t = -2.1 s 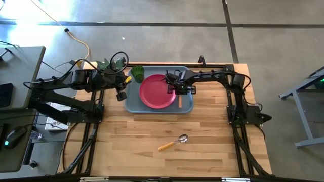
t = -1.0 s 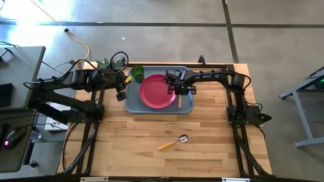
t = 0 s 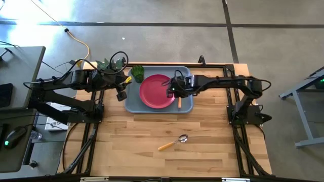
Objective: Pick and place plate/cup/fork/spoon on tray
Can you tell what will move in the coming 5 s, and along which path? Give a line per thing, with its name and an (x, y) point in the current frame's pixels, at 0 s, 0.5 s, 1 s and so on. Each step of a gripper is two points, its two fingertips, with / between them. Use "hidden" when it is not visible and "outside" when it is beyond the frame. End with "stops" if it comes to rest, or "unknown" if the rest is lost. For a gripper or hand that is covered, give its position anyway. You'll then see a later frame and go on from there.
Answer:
robot's left gripper: (130, 78)/(131, 82) (141, 88)/(142, 93) (150, 104)/(152, 109) (157, 118)/(159, 123) (160, 126)/(162, 131) (161, 134)/(163, 138) (164, 133)/(166, 137) (163, 135)/(165, 140) (168, 137)/(169, 142) (171, 134)/(173, 139) (169, 138)/(171, 143)
robot's right gripper: (176, 94)/(178, 94) (179, 88)/(181, 88) (181, 89)/(183, 89) (182, 90)/(184, 89) stops

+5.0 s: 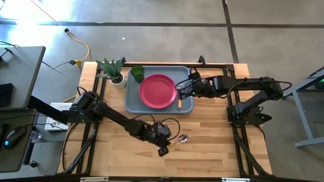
spoon with orange handle: (173, 143) (173, 143) (173, 143) (175, 141) (181, 135) (182, 132) stops
robot's left gripper: (169, 138)/(171, 143) (167, 140)/(169, 145) (166, 143)/(167, 148) (166, 143)/(167, 145) (174, 135)/(174, 135) (175, 126)/(175, 126) (170, 121)/(170, 121) (163, 100)/(163, 100) (148, 80)/(148, 80) (138, 71)/(138, 71) (138, 72)/(138, 72)
robot's right gripper: (184, 89)/(186, 88) (184, 89)/(186, 88) (184, 89)/(186, 88) (184, 89)/(186, 88) (184, 89)/(186, 89) (185, 91)/(187, 90) (184, 100)/(186, 99) (186, 110)/(187, 110) (182, 127)/(184, 127) (181, 133)/(183, 133) (179, 129)/(180, 127)

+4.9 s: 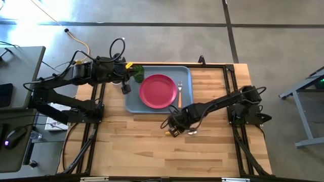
robot's right gripper: (179, 129)/(181, 128) (176, 128)/(178, 124) (178, 135)/(178, 130) (179, 135)/(178, 130) (179, 133)/(178, 132) (180, 134)/(178, 133) (179, 135)/(178, 133) (180, 137)/(178, 136) (175, 139)/(174, 136) (170, 139)/(172, 138) (175, 142)/(178, 143)

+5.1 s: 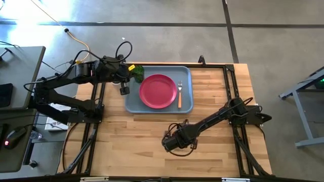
spoon with orange handle: (179, 132) (178, 133) (178, 133) (178, 134) (178, 134) (177, 117) (175, 98) (180, 90) (184, 92) stops
robot's left gripper: (137, 74)/(137, 74) (137, 74)/(137, 74) (137, 74)/(137, 74) (137, 74)/(137, 74) (136, 74)/(136, 74) (136, 75)/(136, 75) (136, 75)/(136, 76) (134, 71)/(134, 72) (133, 67)/(133, 67) (131, 64)/(131, 64) (130, 63)/(130, 63)
robot's right gripper: (176, 141)/(180, 143) (175, 137)/(179, 138) (175, 137)/(179, 139) (178, 138)/(179, 138) (175, 139)/(176, 139) (179, 124)/(180, 124) (177, 102)/(178, 101) (185, 94)/(186, 93) (187, 96)/(188, 96) (183, 99)/(184, 99) (185, 97)/(186, 97)

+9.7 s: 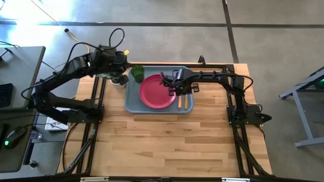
robot's left gripper: (131, 65)/(131, 65) (124, 73)/(124, 73) (119, 83)/(119, 83) (114, 86)/(114, 86) (109, 85)/(109, 85) (119, 86)/(119, 86) (123, 85)/(123, 85) stops
robot's right gripper: (182, 95)/(186, 95) (166, 81)/(170, 80) (158, 76)/(162, 75) (156, 76)/(160, 75) (156, 77)/(160, 76) (158, 79)/(162, 77) (161, 79)/(164, 77) (169, 67)/(173, 64) (204, 57)/(207, 54) (207, 78)/(209, 75) (204, 97)/(204, 93)

